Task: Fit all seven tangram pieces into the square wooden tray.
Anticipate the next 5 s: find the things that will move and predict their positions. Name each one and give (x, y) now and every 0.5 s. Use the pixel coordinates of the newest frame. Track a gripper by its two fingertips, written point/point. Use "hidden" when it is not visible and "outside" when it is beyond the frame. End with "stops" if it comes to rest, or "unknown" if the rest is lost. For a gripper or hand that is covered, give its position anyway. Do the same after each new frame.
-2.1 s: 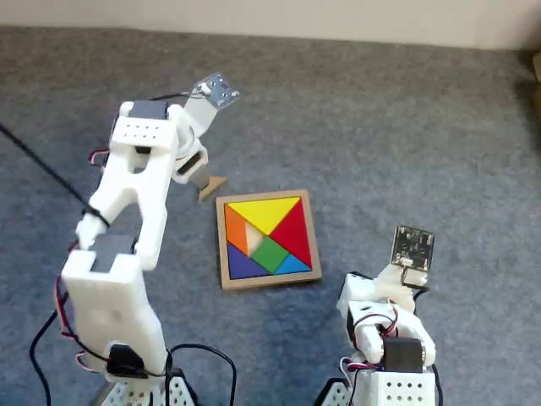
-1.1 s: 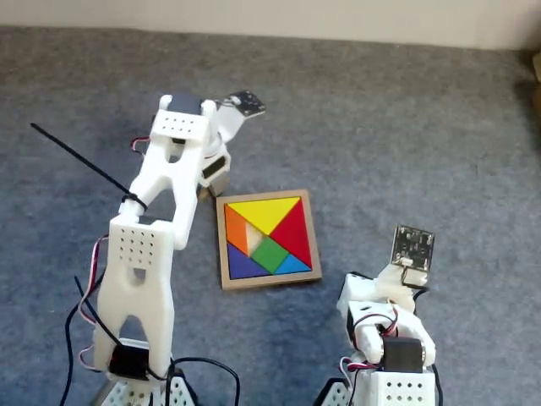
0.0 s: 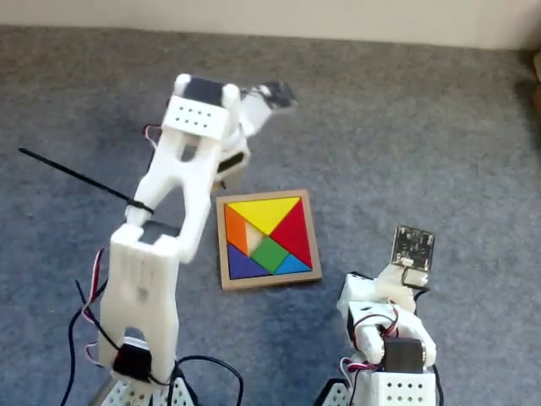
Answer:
small tan wooden triangle: (222, 181) (237, 212) (251, 243) (249, 246) (248, 247) (248, 247) (249, 245) (251, 242) (250, 236) (250, 228) (251, 227)
left gripper: (228, 186)/(218, 176) (240, 217)/(235, 206) (252, 249)/(253, 236) (239, 246)/(237, 235) (224, 241)/(219, 233) (226, 248)/(221, 240) (229, 251)/(224, 243) (233, 251)/(228, 243) (232, 238)/(227, 231) (230, 222)/(224, 216) (235, 224)/(230, 217)

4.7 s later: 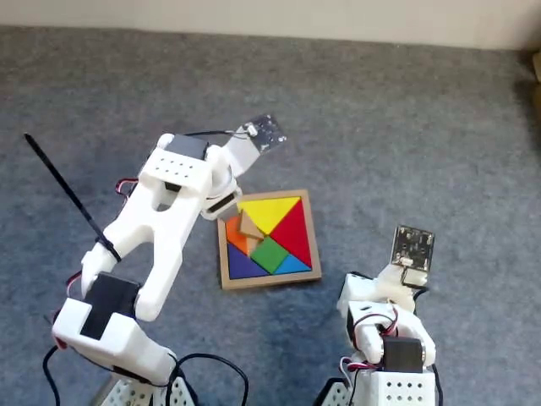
small tan wooden triangle: (249, 227) (253, 227) (266, 228) (266, 228) (266, 228) (265, 228) (261, 232) (256, 236) stops
left gripper: (230, 219)/(224, 213) (238, 228)/(233, 220) (273, 221)/(267, 215) (270, 216)/(264, 210) (267, 211)/(261, 205) (264, 208)/(258, 202) (262, 211)/(256, 205) (260, 214)/(254, 208) (259, 226)/(252, 220) (257, 239)/(250, 232) (237, 252)/(230, 246)

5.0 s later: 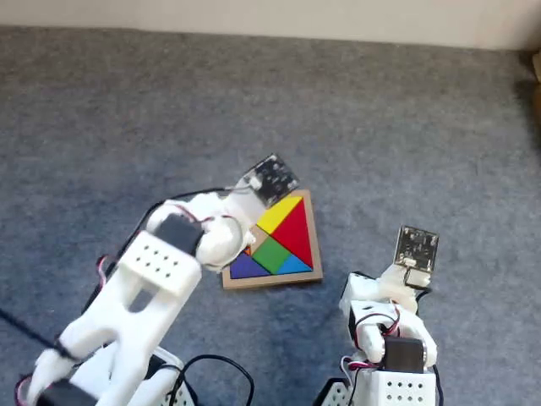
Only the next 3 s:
left gripper: (237, 252)/(230, 246) (210, 267)/(203, 262) (179, 286)/(171, 282) (177, 294)/(168, 290) (175, 299)/(167, 296) stops

